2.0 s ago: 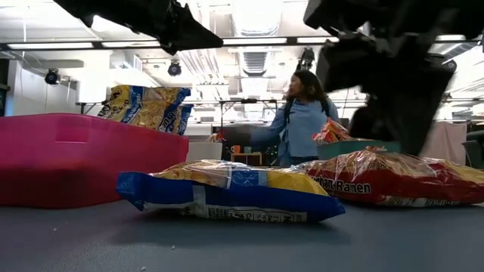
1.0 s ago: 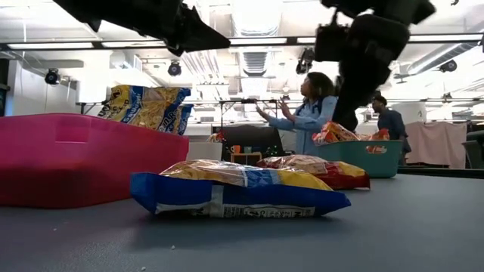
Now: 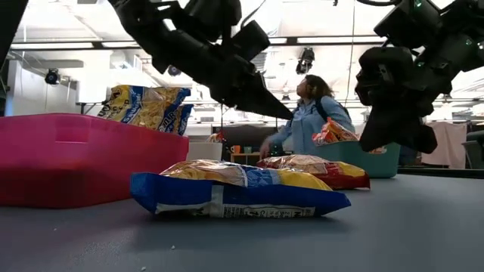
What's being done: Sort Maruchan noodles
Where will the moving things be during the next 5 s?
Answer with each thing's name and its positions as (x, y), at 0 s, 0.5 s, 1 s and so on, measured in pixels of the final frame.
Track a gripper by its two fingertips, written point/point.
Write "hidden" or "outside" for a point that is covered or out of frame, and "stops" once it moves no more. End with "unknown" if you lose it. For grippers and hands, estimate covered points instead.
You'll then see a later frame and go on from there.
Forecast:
red and yellow ramen packet: (314, 173) (314, 173) (315, 173) (314, 174) (312, 174) (312, 174) (310, 174) (306, 172) (304, 170) (302, 168) (301, 166)
robot's left gripper: (289, 114)/(289, 114) (290, 119)/(290, 119) (285, 149)/(285, 149) (291, 148)/(291, 148) (273, 150)/(273, 150) (274, 160)/(274, 160) (286, 161)/(286, 161) (276, 171)/(276, 171) (269, 175)/(269, 175) (270, 175)/(270, 175) (273, 173)/(273, 173)
robot's right gripper: (362, 145)/(363, 147) (351, 140)/(361, 153) (322, 141)/(333, 160) (340, 141)/(353, 159) (350, 151)/(368, 169) (337, 160)/(355, 180) (326, 160)/(342, 181) (321, 155)/(337, 177) (312, 148)/(326, 171) (299, 150)/(311, 172) (297, 155)/(306, 170)

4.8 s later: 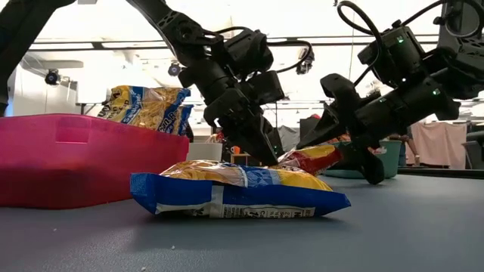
red and yellow ramen packet: (301, 166) (300, 165) (298, 161) (295, 156) (291, 149) (289, 147) (288, 148) (290, 137) (283, 116) (229, 88) (172, 103)
robot's left gripper: (272, 174)/(272, 174) (276, 171)/(276, 171) (279, 168)/(279, 168) (276, 132)/(276, 132) (264, 80)/(264, 80) (269, 103)/(263, 97) (275, 142)/(264, 133) (271, 142)/(268, 140) (272, 99)/(269, 96) (216, 78)/(215, 79) (168, 96)/(167, 97)
robot's right gripper: (299, 153)/(309, 170) (295, 153)/(304, 168) (296, 156)/(300, 163) (295, 146)/(297, 150) (293, 140)/(294, 143) (292, 141)/(293, 142) (290, 140)/(291, 141) (289, 135)/(290, 138) (303, 78)/(305, 91) (312, 31)/(313, 49) (308, 48)/(310, 63)

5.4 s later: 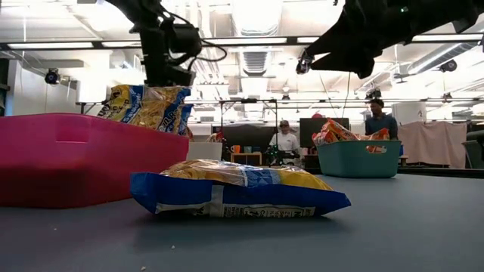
robot's left gripper: (166, 119)/(164, 120) (167, 128)/(164, 130) (173, 124)/(168, 128) (185, 109)/(179, 111) (214, 72)/(206, 65) (237, 47)/(228, 40) (242, 43)/(234, 36) (242, 33)/(231, 21) (236, 43)/(226, 31) (219, 32)/(207, 20) outside
robot's right gripper: (306, 54)/(310, 67) (306, 54)/(310, 67) (306, 54)/(310, 67) (306, 53)/(311, 68) (305, 49)/(311, 69) (289, 47)/(294, 67) (253, 61)/(261, 76) (236, 82)/(246, 94) (228, 108)/(239, 117) (228, 107)/(238, 117) (207, 56)/(213, 69)

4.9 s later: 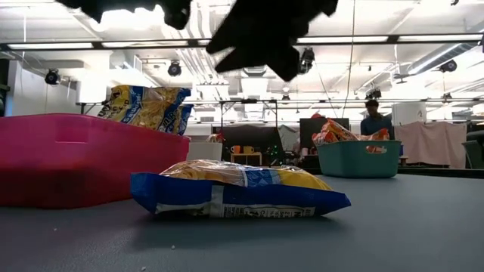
blue and yellow ramen packet: (239, 191) (255, 187) (271, 184) (285, 180) (290, 180) (296, 179) (317, 179) (327, 179) (324, 175) (327, 174) (330, 175)
robot's left gripper: outside outside outside outside outside outside outside outside (236, 13)/outside (268, 54)/(265, 48) (296, 111)/(296, 110)
robot's right gripper: (213, 57)/(220, 72) (220, 149)/(221, 151) (250, 182)/(251, 182) (265, 110)/(266, 110) (250, 124)/(251, 125) (242, 172)/(243, 172) (283, 141)/(284, 141) (303, 76)/(304, 78) (324, 166)/(325, 166) (333, 148)/(333, 148) (371, 136)/(371, 136)

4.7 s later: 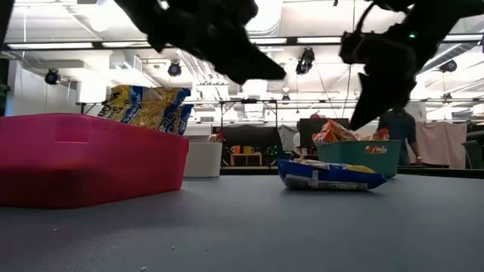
blue and yellow ramen packet: (330, 175) (330, 175) (326, 171) (323, 168) (324, 168) (329, 165) (320, 146) (303, 96) (292, 69) (283, 52) (282, 56)
robot's left gripper: (282, 74)/(280, 71) (302, 133)/(302, 133) (294, 166)/(294, 166) (289, 172)/(289, 172) (290, 171)/(290, 171) (298, 162)/(298, 162) (295, 100)/(295, 99) (260, 27)/(256, 20) (256, 60)/(255, 46) (270, 54)/(270, 41) (269, 53)/(269, 48)
robot's right gripper: (351, 130)/(351, 130) (367, 140)/(367, 140) (365, 149)/(380, 166) (332, 148)/(354, 178) (313, 154)/(329, 179) (319, 158)/(322, 162) (314, 147)/(315, 148) (301, 94)/(302, 95) (298, 69)/(298, 70) (284, 48)/(284, 49) (283, 52)/(284, 56)

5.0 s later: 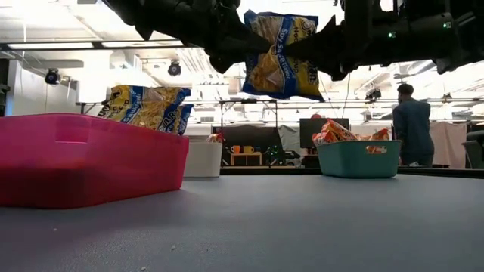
blue and yellow ramen packet: (282, 56) (260, 34) (187, 13) (137, 59) (123, 88) (112, 112) stops
robot's left gripper: (269, 53)/(269, 48) (256, 31)/(255, 25) (182, 3)/outside (136, 56)/(127, 49) (120, 86)/(111, 77) (107, 97)/(92, 84) (76, 63)/(65, 46) outside outside outside outside
robot's right gripper: (283, 52)/(284, 56) (294, 13)/(296, 27) outside/(304, 6) (298, 0)/(301, 15) (298, 1)/(301, 15) (298, 1)/(301, 15) (298, 2)/(301, 16) (295, 14)/(300, 25) stops

